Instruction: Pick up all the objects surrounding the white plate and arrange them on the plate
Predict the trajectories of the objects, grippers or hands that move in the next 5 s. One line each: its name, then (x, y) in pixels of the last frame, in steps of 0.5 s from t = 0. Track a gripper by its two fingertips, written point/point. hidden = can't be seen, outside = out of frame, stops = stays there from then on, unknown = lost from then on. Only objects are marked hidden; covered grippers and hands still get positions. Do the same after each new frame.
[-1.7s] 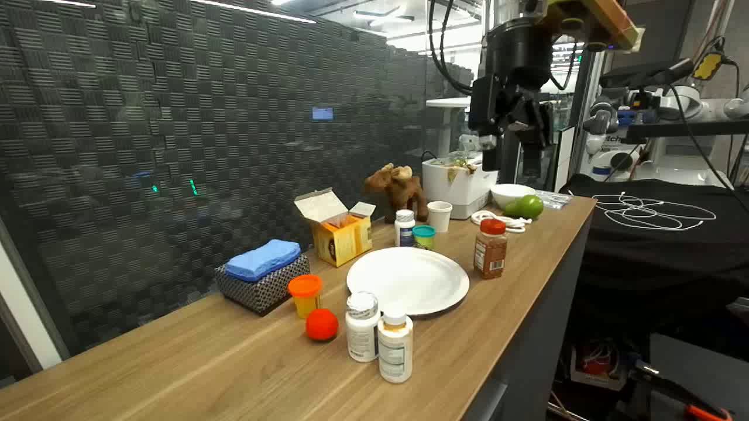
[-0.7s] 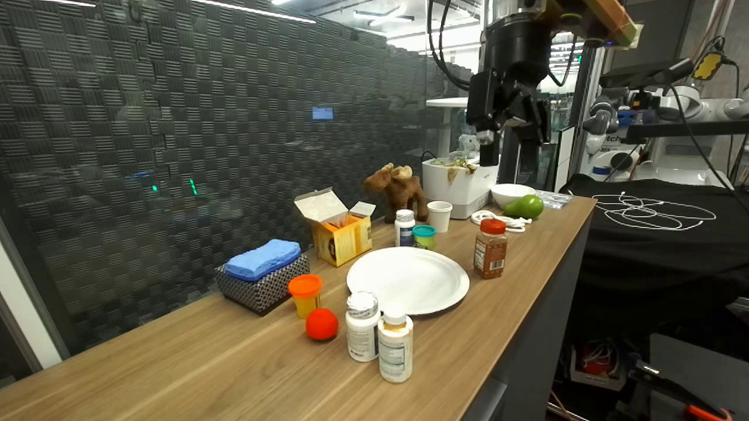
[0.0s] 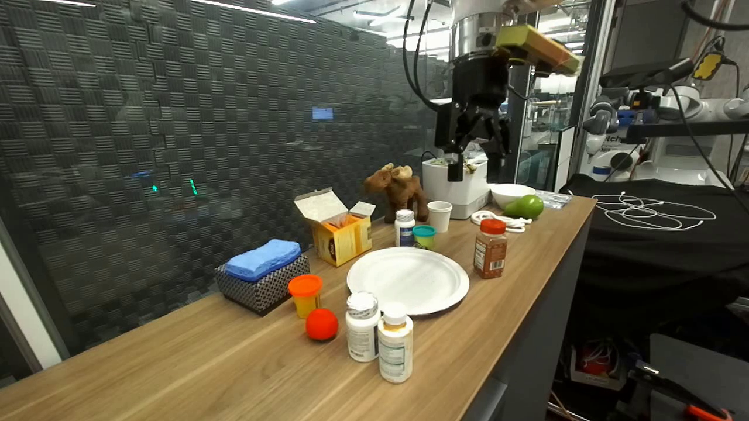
white pill bottle with purple label: (405, 230) (405, 230) (405, 230) (405, 230) (405, 230) (404, 226) (396, 217) (388, 241) (380, 264) (374, 268) (377, 269)
gripper: (496, 183)/(461, 182) (445, 190)/(415, 197) (430, 199)/(401, 207) (427, 209)/(399, 219) (420, 212)/(394, 221) (411, 219)/(396, 224) (403, 201)/(387, 206) (397, 231)/(380, 237) (380, 249)/(362, 256) (382, 256)/(364, 264) (387, 255)/(367, 264)

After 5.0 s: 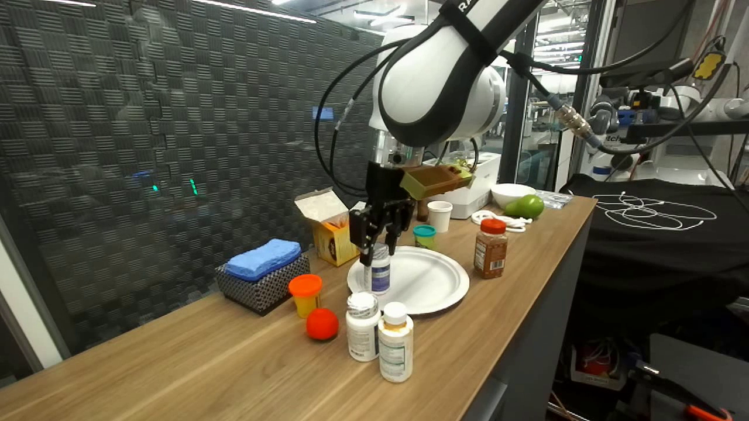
small play-dough tub with teal lid: (424, 239) (424, 239) (424, 239) (424, 239) (421, 233) (418, 226) (415, 220) (409, 231) (403, 243) (399, 249) (396, 247)
gripper: (387, 255)/(367, 264) (406, 209)/(374, 217) (435, 189)/(404, 195) (445, 219)/(414, 228) (440, 226)/(409, 235) (441, 237)/(419, 244) (427, 218)/(410, 224) (412, 218)/(394, 225) (413, 239)/(394, 246) (412, 249)/(392, 255) (410, 244)/(389, 249)

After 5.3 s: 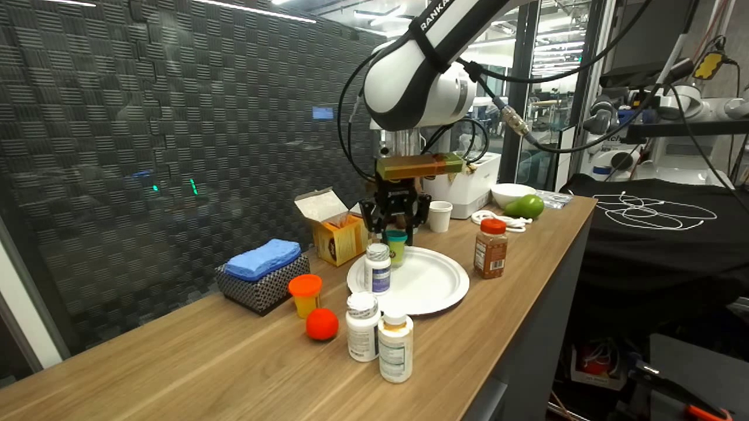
spice jar with red lid: (490, 249) (490, 249) (490, 249) (490, 249) (490, 249) (490, 249) (490, 249) (490, 249) (490, 249) (489, 243) (487, 231)
gripper: (409, 246)/(387, 250) (402, 256)/(379, 260) (400, 257)/(375, 261) (401, 234)/(359, 239) (410, 178)/(367, 177) (463, 173)/(421, 173) (510, 193)/(475, 198) (522, 215)/(488, 223) (514, 218)/(482, 228) (504, 230)/(482, 237) (501, 226)/(483, 231)

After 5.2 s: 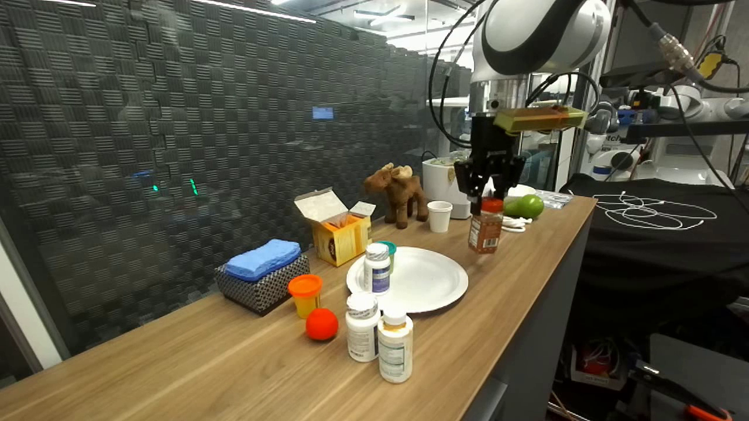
spice jar with red lid: (486, 226) (457, 219) (435, 235) (420, 245) (413, 246) stops
gripper: (497, 212)/(478, 216) (469, 201)/(450, 205) (444, 228)/(425, 233) (428, 226)/(408, 231) (424, 230)/(405, 234) (426, 219)/(390, 226) (404, 199)/(361, 205) (402, 221)/(354, 236) (413, 252)/(379, 278) (402, 265)/(376, 292) (416, 282)/(396, 314)

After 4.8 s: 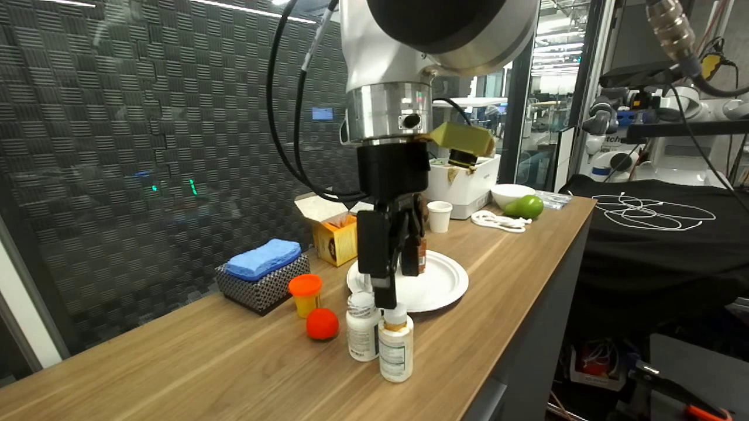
white pill bottle with orange neck: (396, 344) (396, 344) (396, 344) (400, 318) (404, 291) (422, 263) (429, 268) (419, 268) (408, 260) stops
gripper: (410, 275)/(388, 305) (414, 286)/(395, 319) (407, 306)/(393, 332) (394, 313)/(388, 325) (408, 272)/(401, 281) (429, 233)/(421, 239) (439, 250)/(430, 257) (425, 247)/(415, 253) (415, 241)/(405, 245) (411, 242)/(399, 246) (413, 226)/(383, 235)

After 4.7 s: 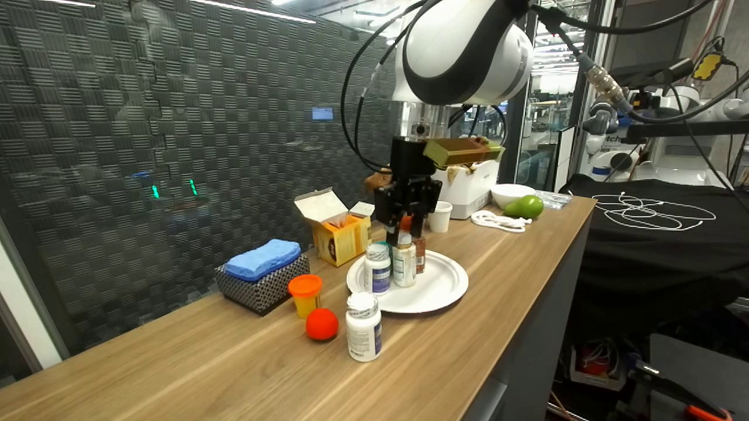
wide white pill bottle with blue label: (363, 326) (363, 326) (363, 326) (363, 326) (363, 326) (363, 326) (364, 323) (376, 283) (410, 250) (432, 246) (438, 252)
gripper: (415, 237)/(394, 245) (407, 215)/(373, 225) (394, 224)/(352, 235) (398, 280)/(355, 304) (400, 296)/(365, 330) (383, 291)/(353, 322) (375, 298)/(360, 314) (383, 271)/(368, 284) (424, 222)/(409, 230) (451, 234)/(437, 243) (448, 233)/(433, 239)

